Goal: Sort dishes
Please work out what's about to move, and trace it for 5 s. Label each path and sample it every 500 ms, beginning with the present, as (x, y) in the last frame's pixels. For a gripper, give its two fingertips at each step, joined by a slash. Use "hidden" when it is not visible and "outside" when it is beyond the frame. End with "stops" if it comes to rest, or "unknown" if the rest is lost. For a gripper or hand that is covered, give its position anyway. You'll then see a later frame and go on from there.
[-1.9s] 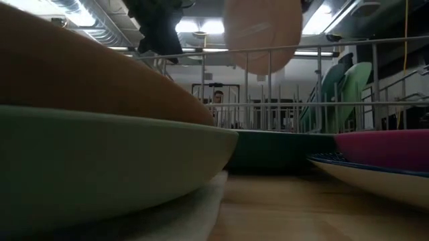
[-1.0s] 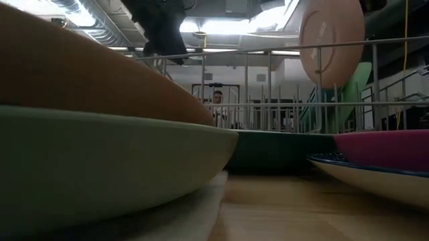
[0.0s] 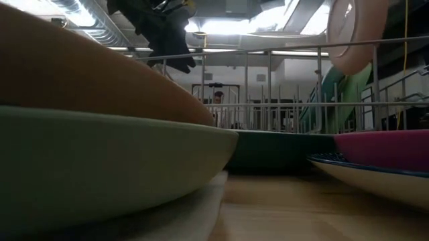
pink plate: (358, 25) (355, 34) (353, 43) (351, 53) (355, 65) (358, 78) (363, 85) (372, 83) stops
gray wire dish rack: (282, 100) (282, 100) (282, 100) (282, 100) (283, 100) (284, 100) (284, 100) (292, 99) stops
right gripper: outside outside outside (351, 5)/(363, 5) (355, 19)/(367, 18) (359, 33)/(371, 32) (361, 62)/(390, 62) (370, 54)/(400, 54) (374, 44)/(405, 43) (380, 27)/(407, 31) (389, 1)/(407, 17)

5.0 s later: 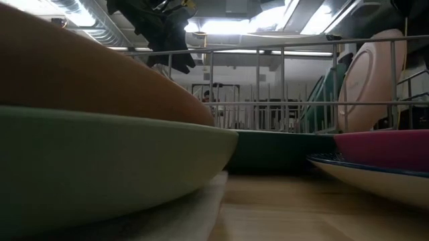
orange divided plate: (57, 90) (57, 90) (57, 90) (57, 90) (57, 90) (57, 90) (59, 101) (62, 114) (64, 124) (65, 130) hidden
large pale green plate: (70, 164) (70, 164) (70, 164) (70, 164) (70, 164) (70, 164) (70, 164) (70, 164) (71, 164) (72, 164) (72, 146)
left gripper: (149, 66)/(188, 73) (158, 60)/(192, 69) (169, 44)/(201, 47) outside outside outside outside outside outside outside outside

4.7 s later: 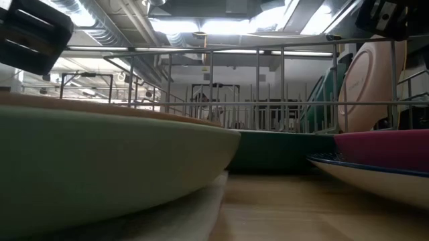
orange divided plate: (66, 133) hidden hidden hidden hidden hidden hidden (80, 74) hidden hidden hidden
large pale green plate: (72, 164) (72, 133) (71, 103) (72, 112) (70, 133) (69, 87) (75, 112) (90, 117) (105, 99) (119, 81) (126, 70)

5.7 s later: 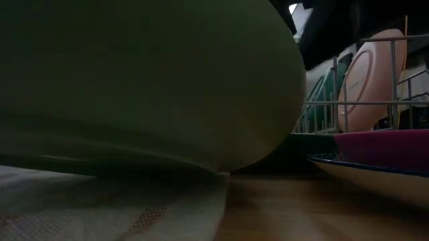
orange divided plate: hidden hidden hidden hidden hidden hidden hidden hidden (121, 54) (133, 41) (132, 15)
large pale green plate: (121, 70) (119, 74) (119, 78) (120, 79) (120, 81) (131, 73) (143, 63) (163, 60) (144, 86) (119, 145) (117, 159)
right gripper: (265, 57)/(285, 90) (252, 61)/(274, 92) (244, 65)/(268, 95) (243, 67)/(266, 97) (242, 69)/(265, 99) (261, 74)/(279, 98) (285, 75)/(296, 93) (304, 66)/(314, 82) (280, 60)/(292, 79) (271, 48)/(284, 63) outside

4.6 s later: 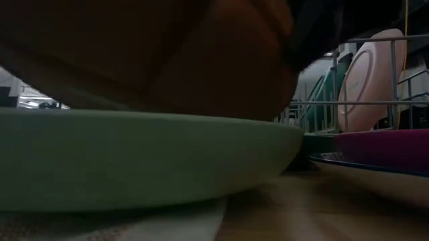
orange divided plate: (137, 37) (131, 10) (196, 3) (208, 1) hidden hidden (355, 2) (335, 8) (314, 14) (310, 28) (318, 27)

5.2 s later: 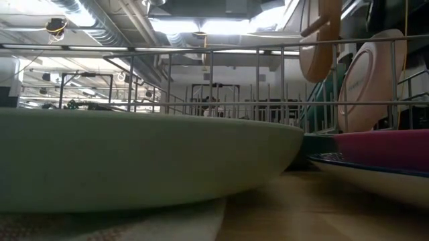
pink plate: (373, 82) (373, 82) (373, 84) (373, 84) (381, 84) (383, 84) (383, 84) (387, 83) (393, 82) stops
orange divided plate: (320, 26) (318, 37) (319, 52) (323, 56) (327, 60) (329, 61) (330, 62) (334, 64) (339, 65) (342, 61) (342, 48)
gray wire dish rack: (292, 99) (292, 99) (295, 99) (295, 99) (302, 98) (304, 98) (304, 98) (307, 97) (310, 96) stops
right gripper: outside outside (316, 1)/(332, 8) (318, 1)/(336, 11) (320, 7)/(339, 16) (320, 9)/(341, 18) (319, 8)/(343, 18) (320, 8)/(349, 20) (321, 9)/(357, 21) (321, 9)/(359, 18) outside

